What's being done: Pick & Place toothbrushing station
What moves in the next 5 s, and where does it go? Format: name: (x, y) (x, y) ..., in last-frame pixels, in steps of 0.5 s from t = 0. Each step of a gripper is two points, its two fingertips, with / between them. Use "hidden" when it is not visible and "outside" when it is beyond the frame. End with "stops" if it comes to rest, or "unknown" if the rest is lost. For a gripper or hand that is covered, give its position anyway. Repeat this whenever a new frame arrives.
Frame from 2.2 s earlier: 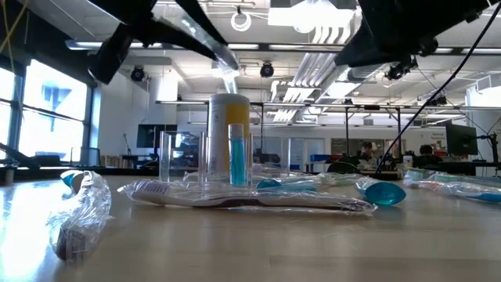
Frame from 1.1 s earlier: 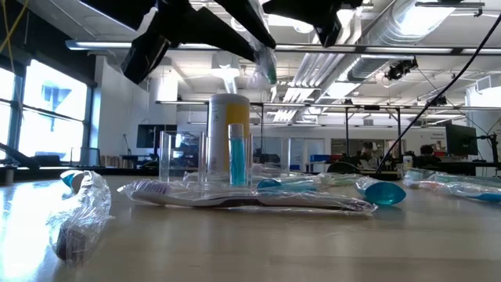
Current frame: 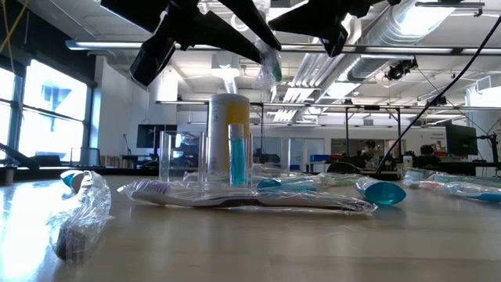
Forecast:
green toothbrush in clear wrapper: (267, 43) (268, 43) (269, 52) (274, 72) (277, 77) (263, 75) (259, 99) (254, 119) (250, 127) (247, 132) (247, 132)
robot's left gripper: (277, 49)/(272, 55) (277, 49)/(272, 55) (277, 50)/(272, 56) (281, 44)/(262, 69) (214, 38)/(200, 58) (153, 65)/(138, 62) (152, 74)/(141, 69) (150, 79)/(136, 74) (145, 87)/(131, 80) (139, 97)/(125, 91) (141, 94)/(126, 91)
robot's right gripper: outside/(270, 22) (263, 18)/(268, 38) (257, 24)/(259, 36) (260, 32)/(260, 33) (275, 32)/(275, 32) (263, 49)/(263, 49) (260, 77)/(260, 77) (253, 85)/(255, 88) (265, 54)/(271, 66) (335, 91)/(346, 114) (354, 145)/(375, 165)

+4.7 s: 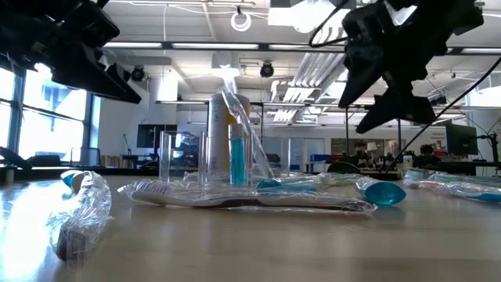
robot's left gripper: (141, 96)/(126, 90) (142, 93)/(126, 91) (142, 93)/(126, 90) (141, 95)/(125, 92) (141, 95)/(125, 92) (141, 95)/(125, 92) (141, 95)/(126, 91) (141, 95)/(126, 91) (143, 107)/(128, 103) (143, 122)/(128, 120) (143, 122)/(128, 120)
robot's right gripper: (340, 110)/(357, 132) (350, 160)/(374, 177) (349, 163)/(373, 179) (353, 191)/(379, 204) (369, 203)/(381, 208) (378, 207)/(379, 207) (337, 146)/(337, 146) (306, 38)/(306, 38) (308, 36)/(306, 40) (329, 20)/(311, 44) (368, 82)/(343, 92)

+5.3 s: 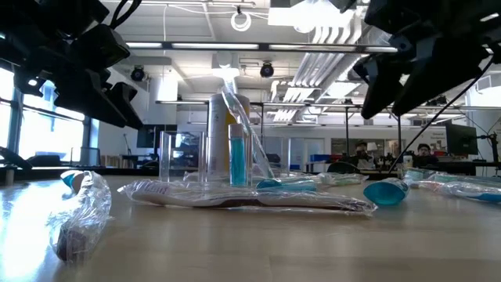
small blue mouthwash bottle: (386, 192) (386, 192) (378, 190) (371, 182) (351, 160) (323, 131) (295, 102) (276, 79) (271, 68) (272, 67) (255, 68)
robot's left gripper: (143, 122)/(128, 120) (143, 122)/(128, 120) (143, 122)/(128, 120) (143, 122)/(128, 120) (164, 59)/(146, 60) (187, 21)/(178, 35) (255, 41)/(248, 66) (257, 45)/(249, 68) (257, 42)/(250, 66) (255, 50)/(253, 59) (242, 55)/(240, 63)
robot's right gripper: (391, 114)/(364, 117) (394, 161)/(363, 156) (398, 215)/(367, 202) (377, 208)/(363, 200) (353, 156)/(344, 151) (330, 125)/(321, 122) (282, 89)/(280, 90) (267, 70)/(266, 72) (265, 66)/(264, 68) (266, 64)/(264, 67) (280, 88)/(279, 88)

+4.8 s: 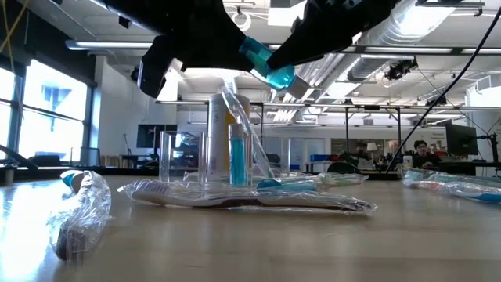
small blue mouthwash bottle: (273, 68) (229, 68) (193, 28) (186, 21) (187, 21) (188, 18) (188, 15) (190, 15) (190, 17) (197, 33) (214, 59)
robot's left gripper: (256, 50)/(253, 59) (214, 49)/(213, 58) (176, 25)/(175, 23) (161, 21)/(158, 17) (172, 24)/(169, 21) (172, 22)/(169, 19) (172, 19)/(169, 15) (172, 17)/(169, 14) (172, 17)/(169, 13) (173, 25)/(169, 20) (176, 41)/(169, 31)
robot's right gripper: (268, 67)/(266, 69) (290, 97)/(294, 96) (281, 56)/(282, 62) outside outside/(223, 22) outside/(218, 22) (209, 8)/(218, 30) (209, 6)/(214, 22) (211, 12)/(213, 19) (212, 20)/(215, 27) (237, 49)/(240, 53)

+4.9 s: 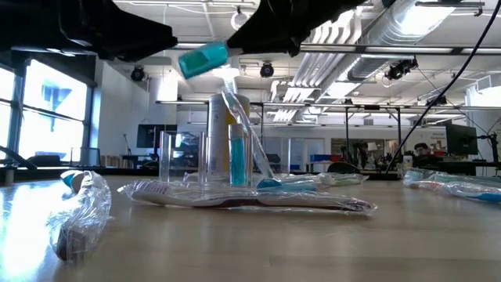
green toothbrush in clear wrapper: (247, 132) (247, 132) (247, 132) (261, 133) (266, 135) stops
small blue mouthwash bottle: (210, 58) (229, 63) (233, 111) (245, 140) (248, 152) stops
clear plastic organizer: (225, 160) (225, 160) (225, 160) (238, 160) (244, 160) stops
small blue mouthwash bottle: (237, 156) (237, 156) (237, 156) (248, 156) (254, 156) stops
robot's left gripper: (176, 35)/(170, 26) (173, 56)/(169, 49) (163, 64)/(157, 58) (162, 67)/(157, 61) (162, 70)/(155, 66) (161, 72)/(155, 69) (158, 77)/(146, 75) (117, 85)/(74, 61) outside outside outside
robot's right gripper: (229, 46)/(232, 51) (245, 48)/(248, 53) (245, 98)/(248, 100) (257, 122)/(260, 125) (253, 131)/(258, 134) (240, 113)/(249, 121) (302, 91)/(307, 100) (388, 132)/(387, 132) (411, 145)/(406, 140) (396, 142)/(391, 136) (395, 140)/(390, 135)

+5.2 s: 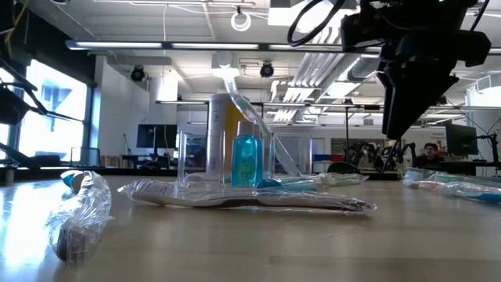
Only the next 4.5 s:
dark and white wrapped toothbrush: hidden hidden (9, 175) (38, 144) (142, 27) (210, 38) (217, 65) (218, 89) (219, 117) (218, 125)
robot's left gripper: outside outside outside (31, 143)/(31, 143) (159, 21)/(159, 21) (216, 33)/(216, 33) (221, 60)/(221, 60) (224, 86)/(224, 86) (225, 114)/(225, 113) (224, 123)/(224, 122)
robot's right gripper: (391, 139)/(387, 135) (384, 138)/(380, 133) (380, 136)/(377, 131) (377, 153)/(374, 147) (377, 154)/(375, 149) (374, 161)/(370, 154) (368, 158)/(366, 152) (366, 157)/(364, 151) stops

